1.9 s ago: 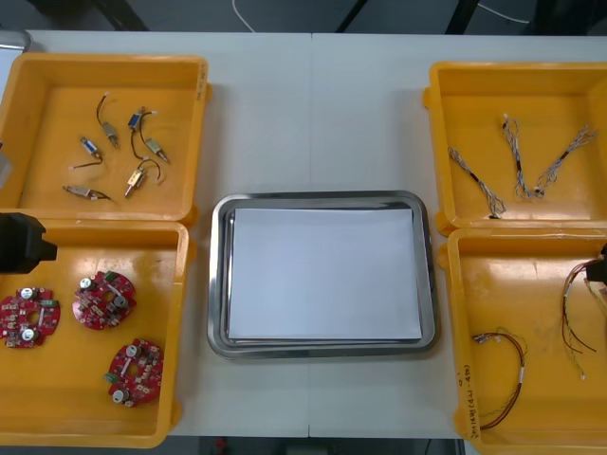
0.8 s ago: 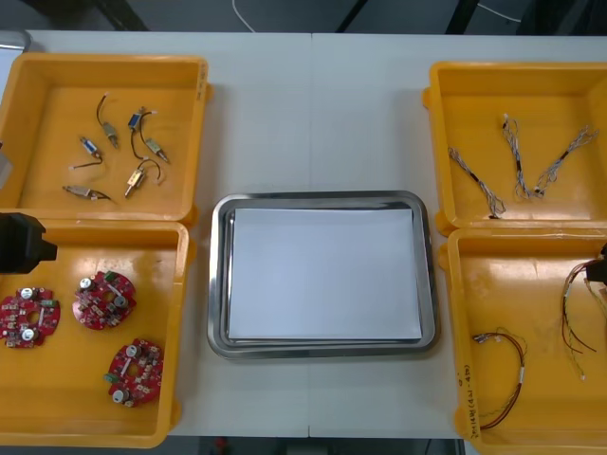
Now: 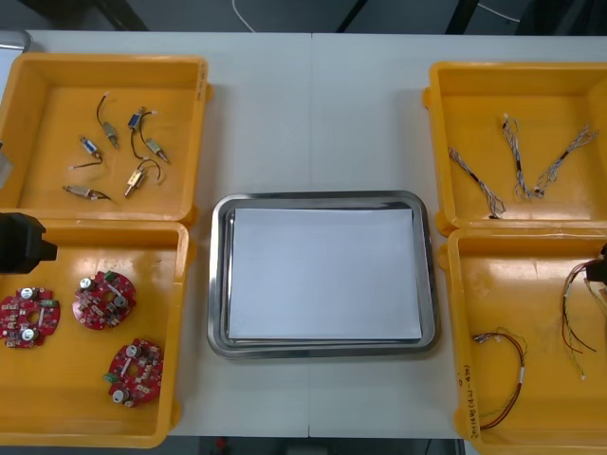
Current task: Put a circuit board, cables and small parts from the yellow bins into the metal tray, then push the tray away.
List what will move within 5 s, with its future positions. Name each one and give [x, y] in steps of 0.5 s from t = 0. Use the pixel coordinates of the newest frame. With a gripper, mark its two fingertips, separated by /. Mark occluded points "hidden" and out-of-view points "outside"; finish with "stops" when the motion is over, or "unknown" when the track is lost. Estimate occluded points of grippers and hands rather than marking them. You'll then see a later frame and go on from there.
robot's left gripper: [51, 255]/[14, 257] [51, 255]/[14, 257] [51, 255]/[14, 257] [51, 255]/[14, 257] [51, 255]/[14, 257] [51, 257]/[14, 260] [43, 256]/[5, 259] [32, 272]/outside [32, 309]/outside [39, 323]/[2, 340] [42, 322]/[7, 339]
robot's right gripper: [588, 274]/outside [588, 274]/outside [588, 274]/outside [588, 274]/outside [597, 270]/outside outside outside outside outside outside outside

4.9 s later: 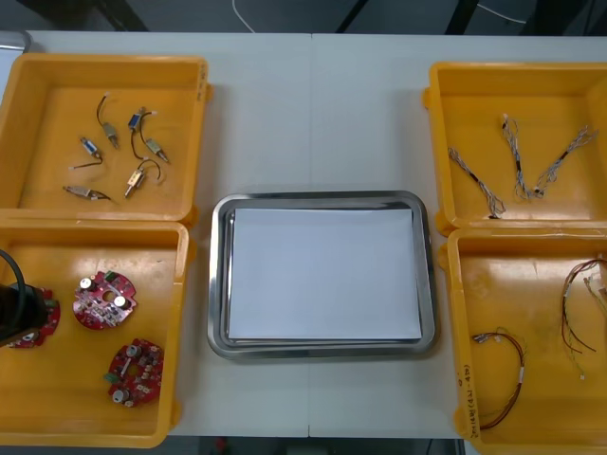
round red circuit board: [27, 318] [27, 318] [27, 318] [29, 318] [30, 315] [25, 313] [34, 291] [91, 251] [176, 240] [221, 276] [247, 293]
red and black cable: [605, 320] [605, 320] [605, 320] [605, 320] [605, 320] [605, 320] [605, 320] [605, 320] [605, 327] [605, 299] [605, 285]
robot's left gripper: [40, 322]/[5, 338] [46, 322]/[11, 338] [49, 327]/[15, 343] [54, 328]/[21, 343] [44, 333]/[34, 337] [43, 334]/[33, 339] [31, 332]/[19, 337] [94, 272]/[83, 274] [179, 268]/[168, 267] [231, 309]/[220, 307] [251, 318]/[241, 316]
robot's right gripper: outside outside outside [600, 368]/outside [595, 369]/outside [593, 364]/outside [590, 361]/outside [605, 360]/[605, 360] [603, 365]/[604, 365] outside outside

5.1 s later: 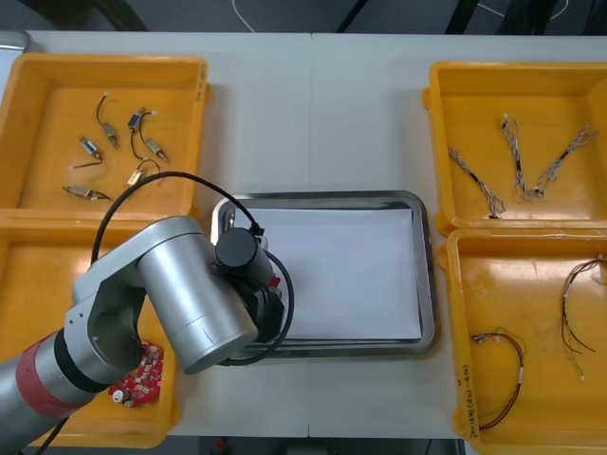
red and black cable: [605, 282] [605, 226] [598, 230] [580, 246] [530, 242] [456, 245] [392, 256] [373, 271] [373, 279] [368, 282] [360, 292]
robot's left gripper: [256, 319]/[246, 318] [272, 327]/[247, 322] [278, 325]/[247, 320] [244, 288]/[210, 289] [195, 231]/[161, 239] [119, 183]/[86, 199] [80, 164]/[49, 182] [74, 176]/[43, 194] [74, 169]/[46, 187] [78, 172]/[52, 189] [86, 176]/[61, 193]
robot's right gripper: outside outside outside [586, 270]/[587, 269] [539, 253]/[539, 253] [475, 256]/[475, 256] [400, 262]/[400, 262] [379, 276]/[379, 275] [374, 280]/[374, 280] [362, 279]/[362, 279] [367, 293]/[367, 292]

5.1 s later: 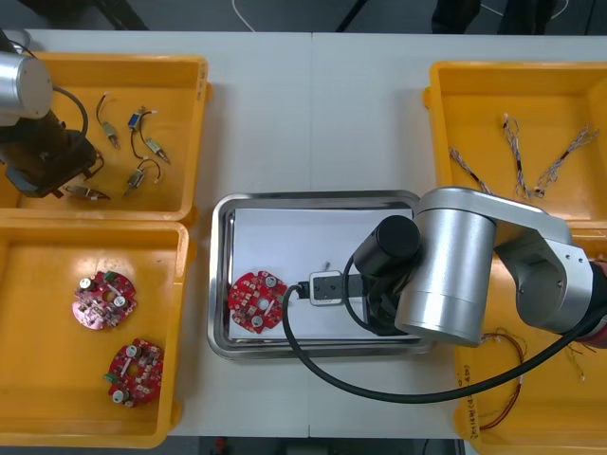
red and black cable: [360, 292] [367, 295] [370, 295] [374, 296] stops
small silver solenoid with wire: [85, 192] [85, 192] [82, 190] [78, 188] [72, 172] [87, 155] [140, 155] [207, 185] [242, 226] [247, 242] [250, 248]
robot's left gripper: [88, 178]/[64, 195] [94, 186]/[69, 203] [89, 192]/[82, 196] [90, 190]/[83, 195] [77, 167]/[70, 172] [81, 147]/[73, 152] [147, 130]/[138, 134] [228, 175]/[219, 177] [251, 217]/[242, 218] [257, 236]/[248, 236] [258, 240]/[250, 241]
robot's right gripper: [372, 294]/[372, 293] [377, 305]/[377, 304] [379, 318]/[377, 294] [386, 327]/[385, 294] [388, 330]/[386, 296] [378, 288]/[383, 254] [384, 217]/[400, 183] [450, 173]/[475, 146] [516, 138]/[549, 120] [538, 145]/[572, 135] [545, 135]/[579, 129]

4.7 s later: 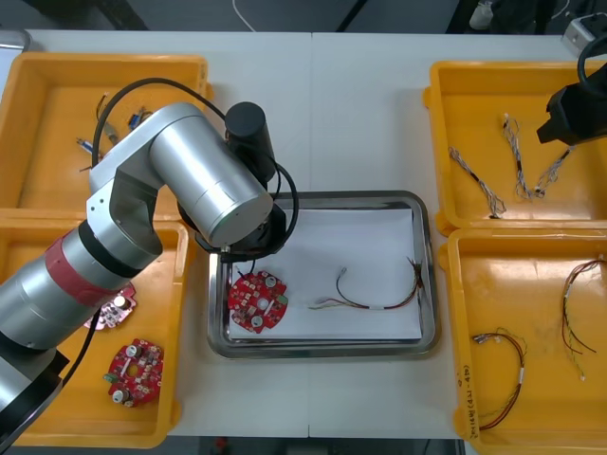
robot's left gripper: [258, 244]/[249, 244] [258, 240]/[250, 240] [269, 239]/[239, 241] [258, 220]/[226, 224] [201, 161]/[169, 174] [128, 144]/[100, 164] [92, 152]/[65, 173] [96, 143]/[73, 163] [93, 140]/[71, 159] [93, 143]/[73, 162] [88, 153]/[81, 158]
robot's right gripper: [541, 140]/[575, 132] [545, 133]/[579, 129] [562, 130]/[596, 130] [573, 115]/outside [566, 114]/[599, 123] [550, 119]/[581, 129] [550, 131]/[579, 145] [553, 135]/[580, 151] [562, 143]/[588, 160] [553, 162]/[577, 180] [554, 157]/[577, 175]

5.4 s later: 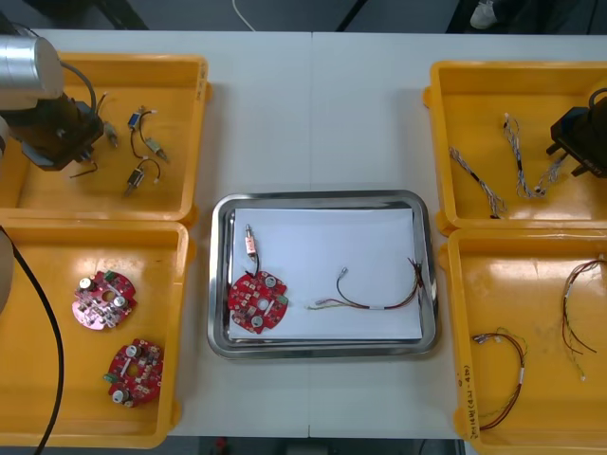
small blue solenoid with wire: [84, 156] [83, 135] [101, 129] [116, 143] [118, 145] stops
white twisted wire bundle: [564, 158] [564, 158] [562, 159] [554, 159] [562, 144] [576, 103] [572, 59] [511, 80] [449, 100] [402, 148] [377, 188]
robot's left gripper: [89, 153]/[83, 159] [87, 127]/[79, 133] [109, 122]/[99, 128] [127, 137]/[117, 142] stops
robot's right gripper: [547, 156]/[569, 175] [540, 160]/[561, 178] [536, 166]/[552, 181] [546, 172]/[546, 173] [561, 149]/[562, 149] [581, 121]/[581, 122] [590, 43]/[590, 43] [534, 57]/[535, 57] [456, 102]/[457, 102] [418, 156]/[418, 156] [394, 189]/[394, 188]

